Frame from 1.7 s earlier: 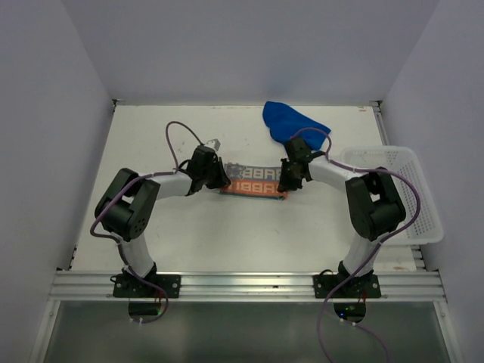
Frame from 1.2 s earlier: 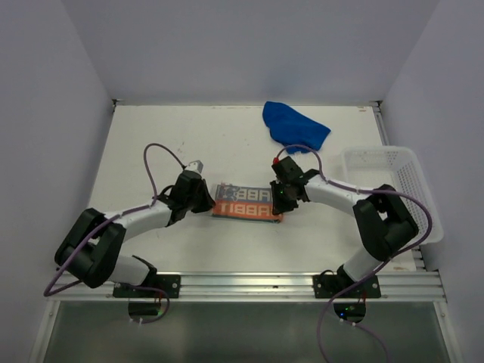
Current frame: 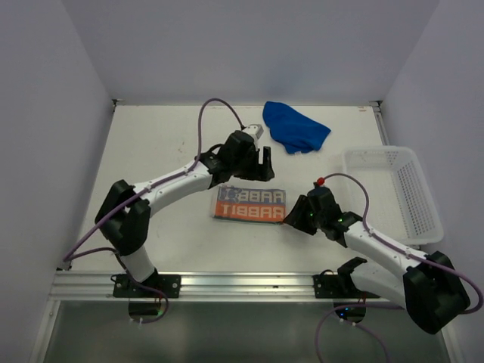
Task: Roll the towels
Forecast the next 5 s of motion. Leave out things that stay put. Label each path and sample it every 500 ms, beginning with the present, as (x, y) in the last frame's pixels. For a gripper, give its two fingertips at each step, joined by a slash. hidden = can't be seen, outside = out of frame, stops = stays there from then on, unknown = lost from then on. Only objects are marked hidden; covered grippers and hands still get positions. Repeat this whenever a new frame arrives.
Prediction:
orange and grey lettered towel: (250, 205) (250, 205) (250, 205) (250, 205) (250, 204) (250, 203) (249, 204) (249, 204) (249, 203) (244, 204) (239, 205)
robot's left gripper: (254, 173)/(273, 175) (267, 179)/(284, 182) (272, 180)/(287, 183) (282, 190)/(296, 194) (279, 197)/(288, 200) (279, 196)/(285, 198) (282, 197)/(282, 197) (285, 192)/(285, 192) (285, 192)/(285, 192) (279, 191)/(279, 191) (270, 191)/(270, 191)
robot's right gripper: (284, 220)/(293, 225) (278, 216)/(285, 221) (280, 220)/(282, 220) (280, 218)/(281, 219) (279, 217)/(280, 218) (278, 217)/(279, 217) (281, 218)/(282, 218) (282, 214)/(282, 214) (284, 214)/(285, 214) (277, 213)/(278, 213) (272, 212)/(273, 212)

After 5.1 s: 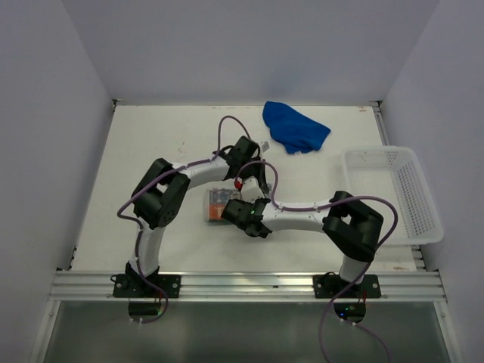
orange and grey lettered towel: (237, 205) (233, 206) (230, 207) (230, 207) (227, 208) (226, 209) (224, 209) (222, 209) (220, 209) stops
robot's left gripper: (267, 191)/(267, 191) (260, 194)/(260, 194) (258, 192)/(258, 192) (255, 190)/(255, 190) (252, 191)/(252, 191) (252, 192)/(252, 192) (251, 192)/(251, 192) (250, 193)/(250, 193) (248, 193)/(248, 193) stops
robot's right gripper: (270, 213)/(270, 213) (264, 216)/(265, 216) (259, 220)/(266, 217) (271, 212)/(278, 212) (264, 208)/(270, 211) (263, 210)/(269, 212) (261, 213)/(266, 216) (257, 211)/(263, 214) (253, 209)/(258, 212) (247, 212)/(253, 214) (247, 215)/(249, 216)

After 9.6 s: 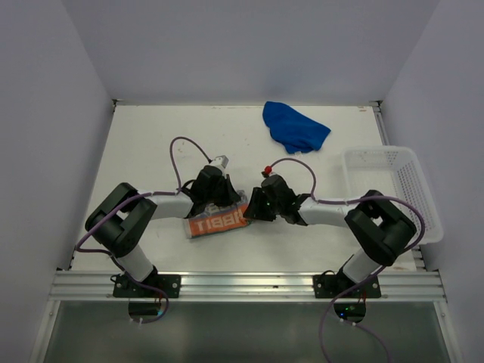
orange and grey lettered towel: (219, 216) (220, 217) (221, 219) (222, 221) (221, 222) (220, 222) (221, 222) (221, 222) (222, 225) (224, 227) (229, 237)
robot's left gripper: (239, 198)/(239, 198) (238, 198)/(239, 198) (231, 187)/(234, 186) (233, 183)/(235, 183) (235, 186)/(235, 185) (240, 190)/(240, 190) (242, 204)/(242, 204) stops
robot's right gripper: (244, 216)/(251, 217) (247, 217)/(247, 217) (251, 218)/(251, 218) (251, 221)/(251, 221) (247, 223)/(247, 223) (245, 223)/(245, 223) (245, 223)/(245, 223) (245, 224)/(246, 223) (246, 228)/(252, 218) (250, 229)/(258, 218) (255, 230)/(267, 218)

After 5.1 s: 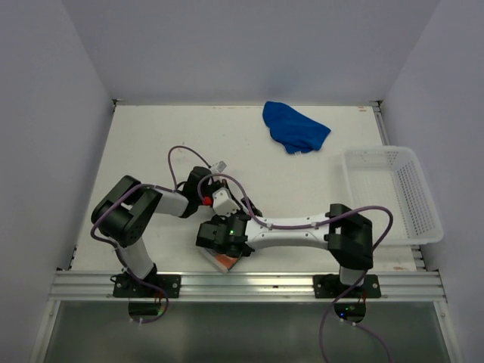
orange and grey lettered towel: (231, 240) (231, 241) (231, 241) (230, 241) (228, 241) (226, 241) (229, 242) (230, 244) (228, 246) (227, 251) (226, 254)
robot's left gripper: (241, 206)/(241, 206) (240, 207)/(240, 207) (239, 207)/(239, 207) (239, 207)/(239, 207) (238, 207)/(238, 207) (238, 201)/(238, 201) (239, 180)/(239, 180) (240, 196)/(240, 196) (247, 207)/(247, 207) (242, 224)/(242, 224) (242, 226)/(242, 226)
robot's right gripper: (240, 223)/(259, 211) (248, 220)/(265, 215) (257, 210)/(267, 211) (252, 220)/(260, 221) (253, 224)/(261, 225) (250, 230)/(250, 230) (258, 228)/(258, 228) (252, 230)/(252, 230) (248, 235)/(248, 235) (247, 237)/(247, 237) (244, 237)/(249, 233)

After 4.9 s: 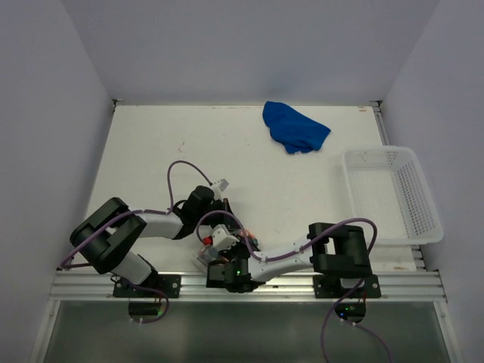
orange and grey lettered towel: (226, 253) (226, 255) (225, 256) (222, 256) (220, 255) (223, 254) (228, 249) (233, 245) (237, 246) (238, 250) (239, 253)
robot's left gripper: (242, 227)/(242, 227) (243, 226)/(243, 226) (243, 226)/(243, 226) (241, 226)/(241, 226) (236, 225)/(236, 225) (238, 215)/(238, 215) (245, 199)/(245, 199) (244, 201)/(244, 201) (243, 205)/(243, 205) (246, 221)/(246, 221) (244, 236)/(244, 236)
robot's right gripper: (245, 238)/(248, 236) (242, 233)/(256, 226) (253, 228)/(262, 228) (246, 238)/(254, 239) (242, 242)/(244, 242) (250, 237)/(250, 237) (258, 235)/(258, 235) (257, 235)/(257, 235) (253, 243)/(253, 243) (248, 248)/(248, 248) (248, 248)/(249, 247)

